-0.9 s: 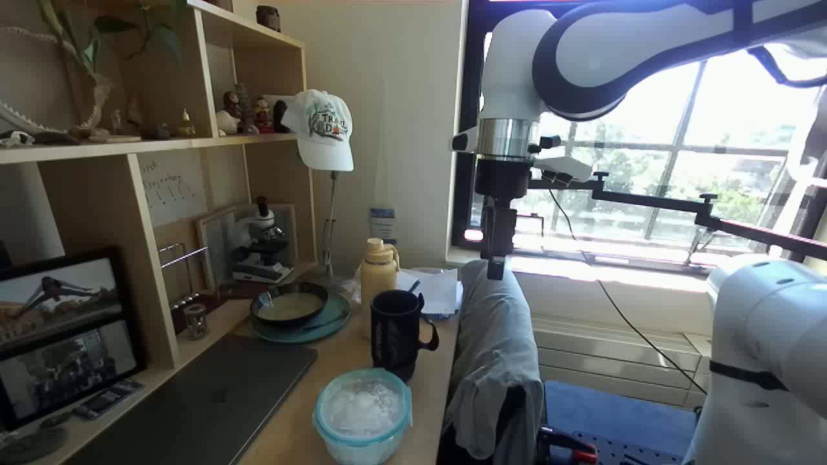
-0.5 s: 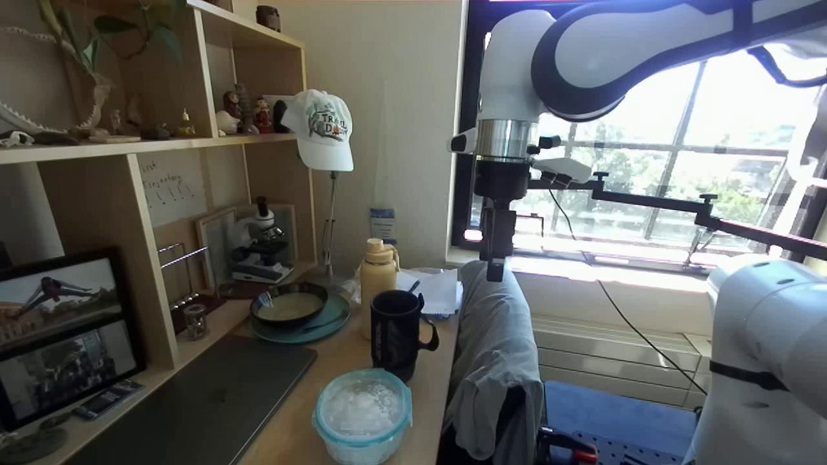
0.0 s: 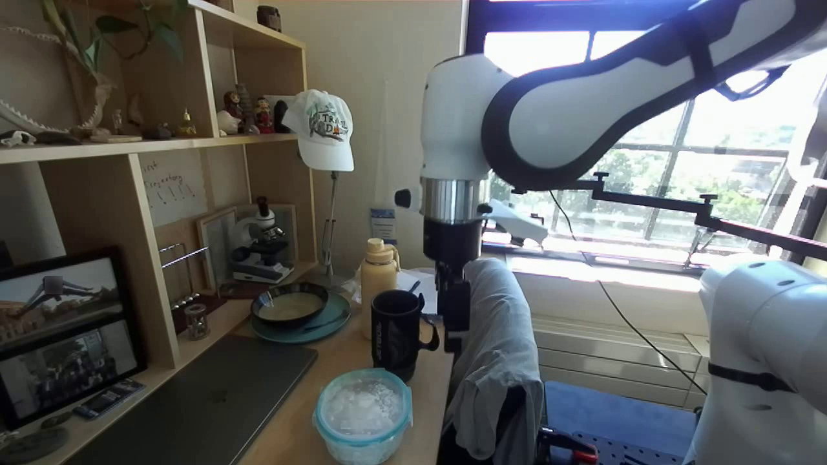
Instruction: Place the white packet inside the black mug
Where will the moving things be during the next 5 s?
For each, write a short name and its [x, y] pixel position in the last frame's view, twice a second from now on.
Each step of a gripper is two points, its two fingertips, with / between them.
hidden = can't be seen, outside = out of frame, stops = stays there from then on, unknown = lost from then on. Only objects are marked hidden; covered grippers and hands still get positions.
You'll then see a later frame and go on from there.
white packet: hidden hidden hidden hidden hidden hidden hidden hidden hidden [409, 340] [417, 289]
gripper: [444, 314]/[452, 348] [440, 383]/[448, 429] [437, 431]/outside outside [416, 464]/outside [415, 460]/outside outside outside [438, 444]/[438, 444] [456, 273]/[457, 273] [464, 206]/[464, 206]

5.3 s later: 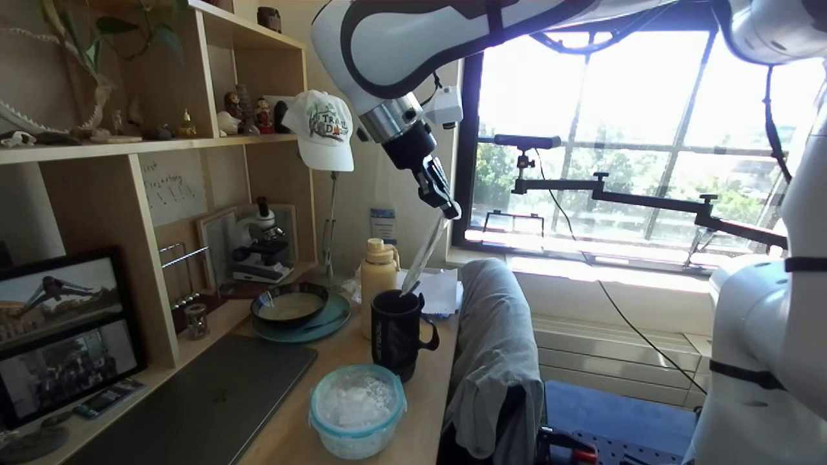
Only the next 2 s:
white packet: [423, 256] [412, 276] [416, 291] [408, 311] [400, 331]
gripper: [454, 215]/[454, 216] [439, 237]/[439, 238] [438, 247]/[438, 251] [428, 230]/[427, 252] [415, 205]/[408, 232]

